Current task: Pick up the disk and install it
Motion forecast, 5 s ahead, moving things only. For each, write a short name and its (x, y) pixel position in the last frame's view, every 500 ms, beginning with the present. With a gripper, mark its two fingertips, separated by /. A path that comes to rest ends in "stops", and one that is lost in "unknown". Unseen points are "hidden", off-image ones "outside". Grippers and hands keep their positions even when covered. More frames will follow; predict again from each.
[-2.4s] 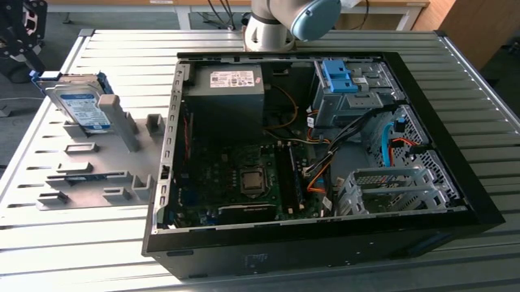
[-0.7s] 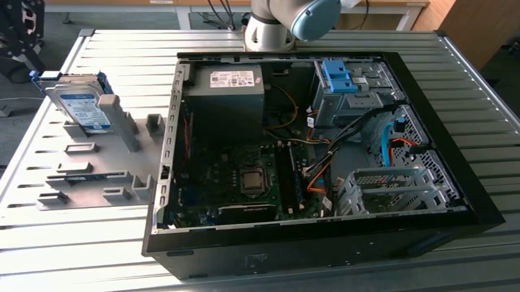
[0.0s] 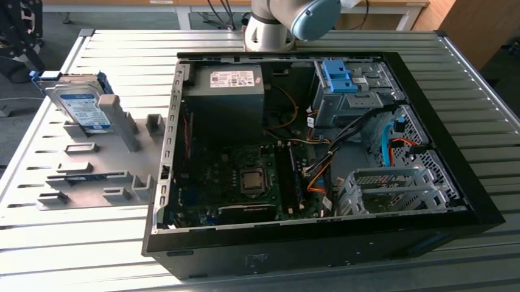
gripper: (44, 75)/(44, 75) (44, 75)/(44, 75) (44, 74)/(44, 75) (44, 75)/(44, 75) (44, 75)/(44, 75) (45, 76)/(45, 76) (48, 75)/(48, 75) (48, 75)/(48, 75) (52, 70)/(44, 80) (54, 67)/(42, 84) (56, 70)/(44, 87)

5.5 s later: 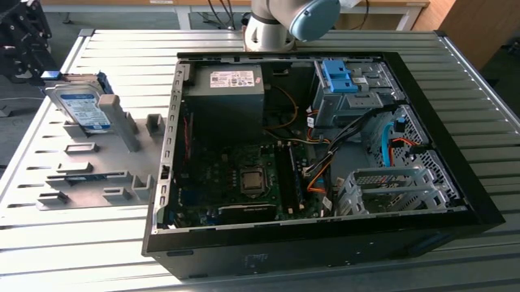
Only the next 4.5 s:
gripper: (55, 73)/(44, 90) (57, 76)/(46, 93) (60, 79)/(49, 95) (59, 81)/(50, 94) (60, 80)/(51, 95) (62, 80)/(52, 96) (65, 84)/(55, 99) (65, 86)/(57, 99) stops

